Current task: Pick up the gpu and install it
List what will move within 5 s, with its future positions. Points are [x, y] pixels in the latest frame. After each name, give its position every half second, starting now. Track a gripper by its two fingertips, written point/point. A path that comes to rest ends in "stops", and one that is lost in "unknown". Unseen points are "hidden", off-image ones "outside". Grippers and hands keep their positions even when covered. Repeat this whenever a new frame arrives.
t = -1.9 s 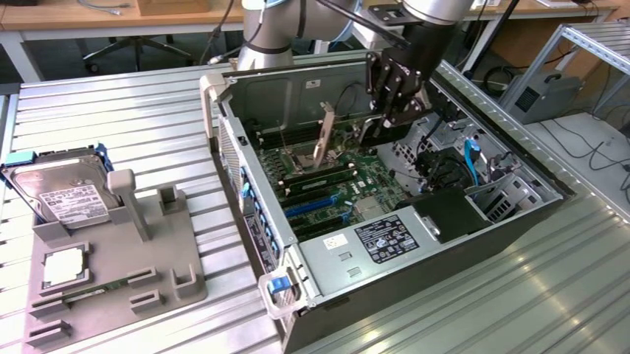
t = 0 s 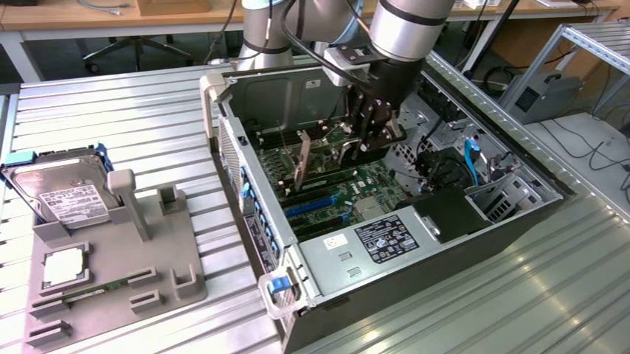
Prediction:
graphics card with metal bracket: [347, 154] [345, 156] [343, 158] [341, 161] [340, 164] [340, 164] [339, 164] [338, 165] stops
gripper: [352, 148]/[358, 155] [351, 149]/[356, 157] [349, 151]/[355, 159] [348, 155]/[353, 163] [346, 157]/[351, 165] [346, 157]/[351, 165] [346, 158]/[351, 165] [345, 159]/[350, 167] stops

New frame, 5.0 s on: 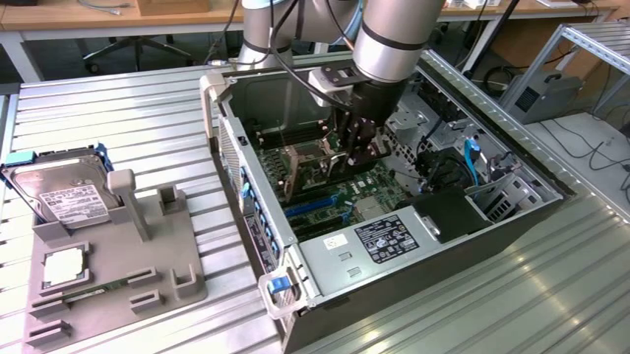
graphics card with metal bracket: [335, 166] [332, 167] [329, 169] [328, 170] [327, 172] [326, 173] [326, 175] [324, 176] [322, 177] [320, 178] [318, 180]
gripper: [341, 160]/[346, 168] [339, 161]/[344, 169] [337, 162]/[342, 169] [335, 164]/[340, 171] [336, 165]/[341, 173] [337, 168]/[342, 176] [337, 169]/[342, 177] [335, 169]/[340, 178] [333, 170]/[338, 178] [331, 173]/[336, 182] [328, 176]/[333, 184]

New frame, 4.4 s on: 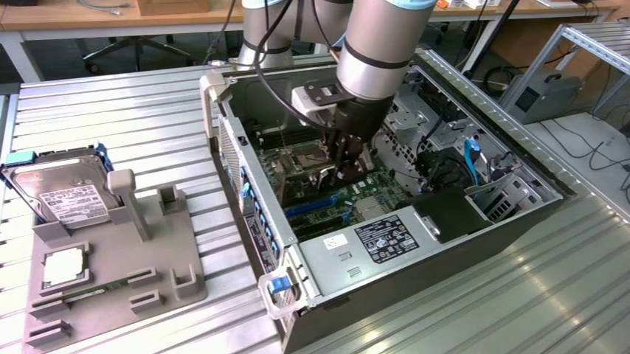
graphics card with metal bracket: [320, 178] [318, 180] [316, 182] [314, 183] [313, 185] [311, 186] [309, 187] stops
gripper: [332, 173]/[336, 181] [329, 175]/[333, 184] [327, 176]/[332, 185] [326, 178]/[331, 186] [325, 179]/[330, 187] [323, 180]/[328, 189] [322, 181]/[327, 190] stops

